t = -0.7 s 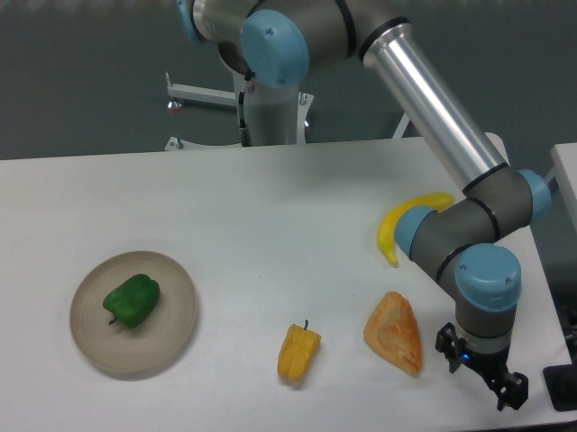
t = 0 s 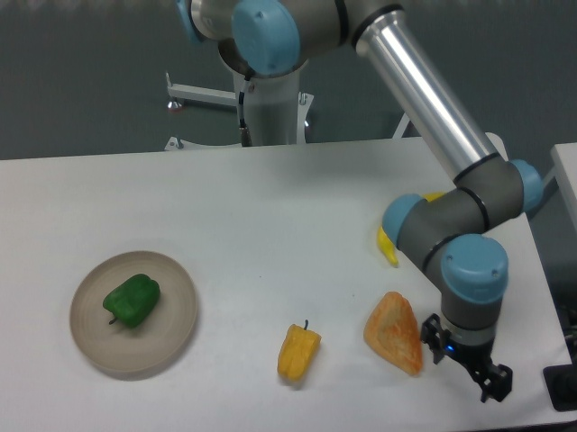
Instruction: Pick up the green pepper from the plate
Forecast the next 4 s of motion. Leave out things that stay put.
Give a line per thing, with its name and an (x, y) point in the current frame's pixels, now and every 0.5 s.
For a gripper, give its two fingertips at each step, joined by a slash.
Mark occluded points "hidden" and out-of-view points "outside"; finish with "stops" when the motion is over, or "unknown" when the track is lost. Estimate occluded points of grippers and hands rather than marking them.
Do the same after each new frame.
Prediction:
green pepper: (132, 301) (132, 301) (132, 301) (132, 301) (132, 301) (132, 301) (130, 301) (134, 306) (223, 304)
gripper: (486, 395)/(442, 360) (412, 347)/(367, 316) (291, 299)/(244, 276) (204, 291)/(157, 272) (166, 290)/(123, 268) (158, 297)/(117, 274) (149, 299)/(123, 284) (139, 299)/(128, 292) (228, 300)/(216, 293)

